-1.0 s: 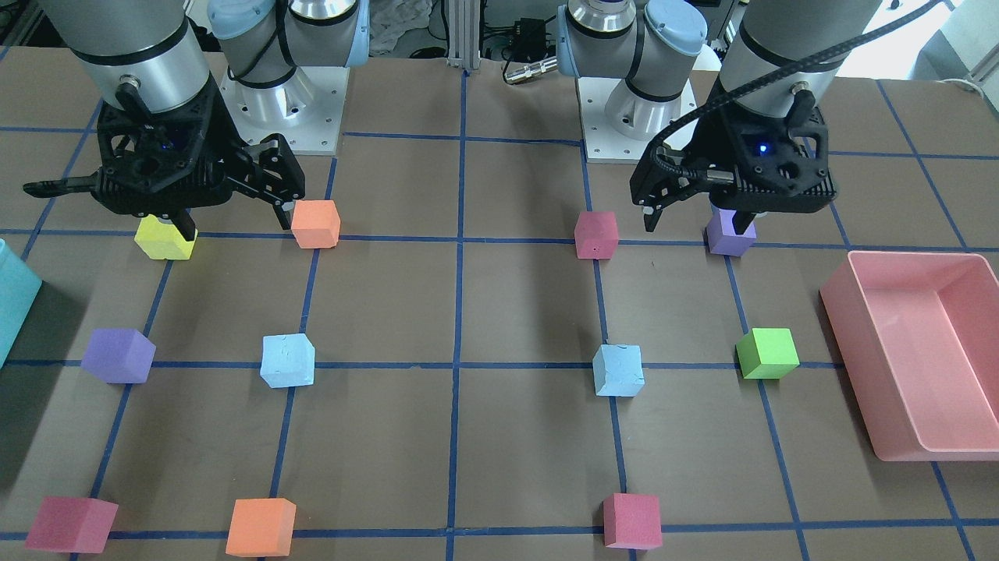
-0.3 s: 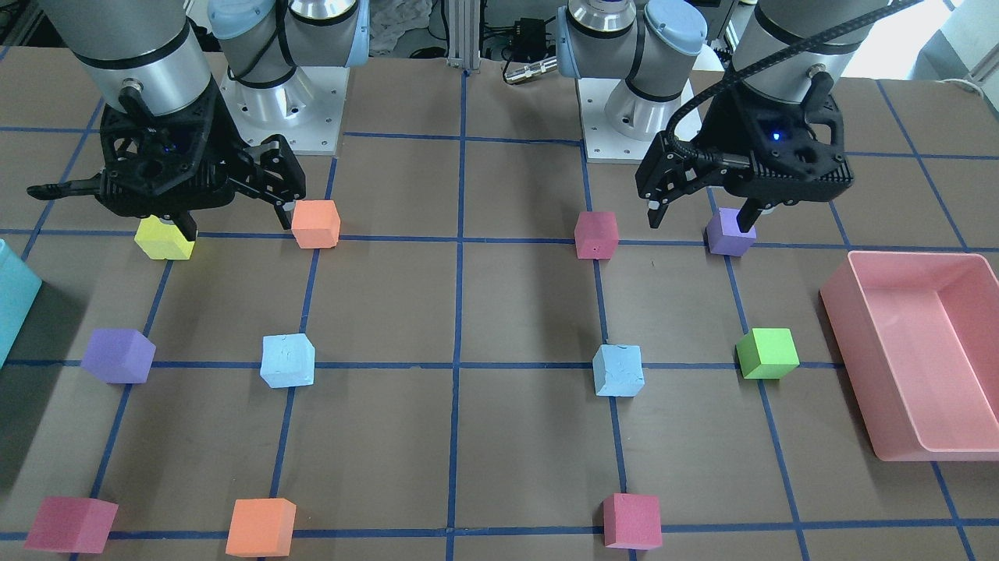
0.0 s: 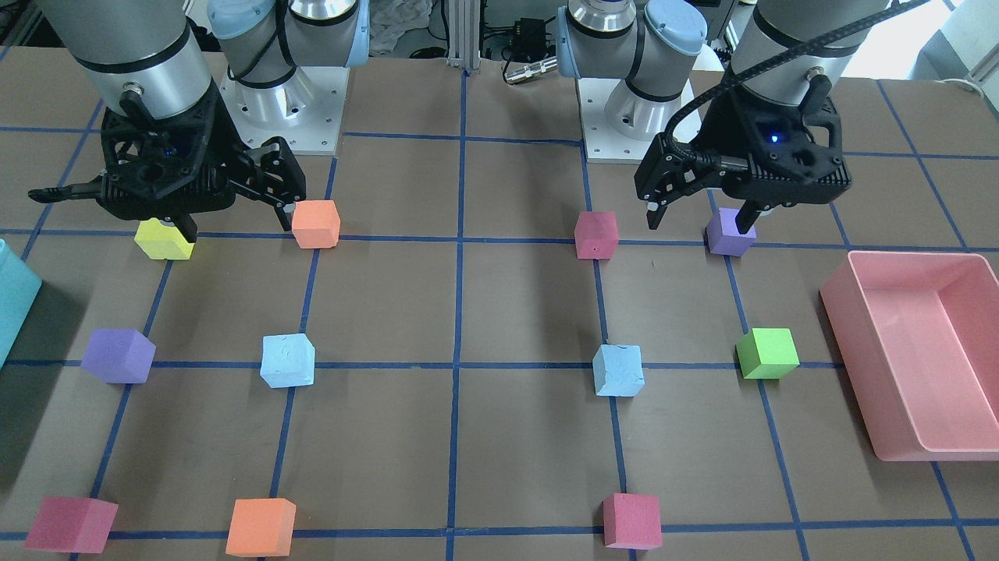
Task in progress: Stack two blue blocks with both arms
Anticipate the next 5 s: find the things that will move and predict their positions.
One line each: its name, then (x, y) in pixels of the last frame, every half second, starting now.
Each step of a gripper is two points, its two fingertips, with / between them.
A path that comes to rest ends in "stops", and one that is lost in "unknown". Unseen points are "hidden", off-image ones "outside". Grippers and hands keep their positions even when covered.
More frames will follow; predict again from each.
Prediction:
light blue block: (287, 360) (287, 360) (287, 360) (287, 360) (293, 357) (328, 342) (398, 316) (457, 293) stops
robot's left gripper: (734, 228)/(653, 224) (731, 228)/(651, 224) (729, 228)/(650, 224) (723, 222)/(645, 218) (716, 221)/(639, 216) (717, 224)/(640, 219) (719, 227)/(642, 222) (720, 228)/(643, 223) (712, 244)/(637, 240) (684, 312)/(617, 309) (660, 356)/(601, 354)
robot's right gripper: (284, 224)/(197, 234) (284, 226)/(197, 236) (302, 297)/(225, 307) (303, 355)/(238, 365) (308, 361)/(260, 369) (351, 334)/(318, 339) (456, 289)/(425, 290) (474, 297)/(444, 298) (468, 262)/(408, 264) (351, 217)/(271, 224) (296, 220)/(211, 232)

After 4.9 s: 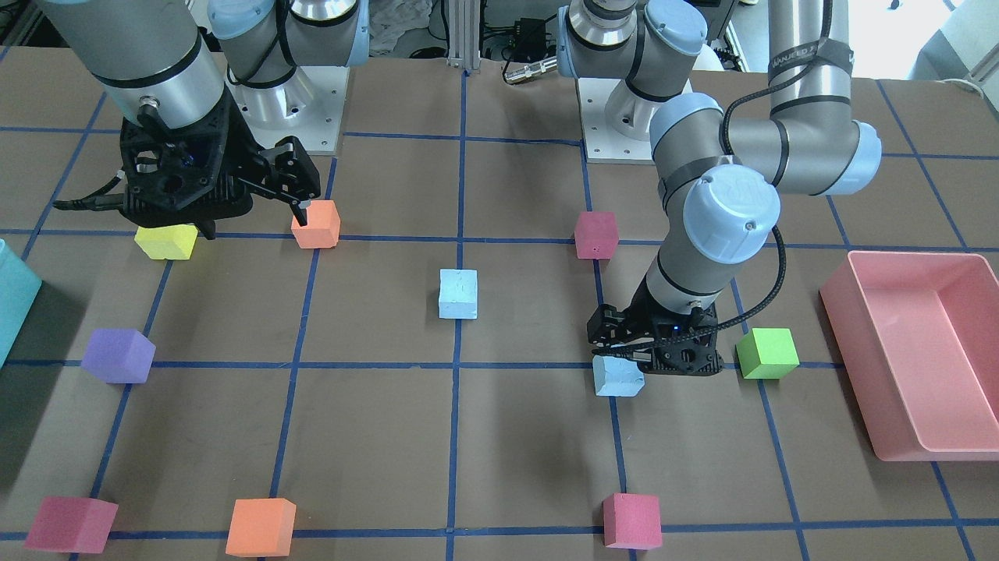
light blue block: (618, 369) (618, 369) (618, 369) (592, 353) (548, 326) (487, 291) (458, 277) stops
robot's left gripper: (664, 350)/(603, 348) (653, 365)/(595, 363) (645, 372)/(592, 370) (631, 366)/(599, 365) (556, 323)/(523, 322) (491, 287)/(459, 285) (477, 282)/(445, 280) (470, 280)/(440, 278) (481, 276)/(430, 272) (484, 276)/(428, 272) (536, 263)/(466, 257)

